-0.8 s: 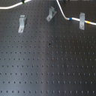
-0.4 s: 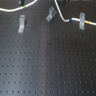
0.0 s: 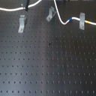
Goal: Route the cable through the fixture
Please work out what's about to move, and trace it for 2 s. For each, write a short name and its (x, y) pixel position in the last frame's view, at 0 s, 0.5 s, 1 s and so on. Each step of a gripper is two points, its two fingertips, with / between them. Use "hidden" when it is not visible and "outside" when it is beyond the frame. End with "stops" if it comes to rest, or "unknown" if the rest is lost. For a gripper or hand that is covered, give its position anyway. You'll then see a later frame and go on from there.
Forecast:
robot gripper: outside (51, 1)/(52, 1) (49, 3)/(50, 2) (48, 6)/(50, 4) (48, 8)/(49, 6)

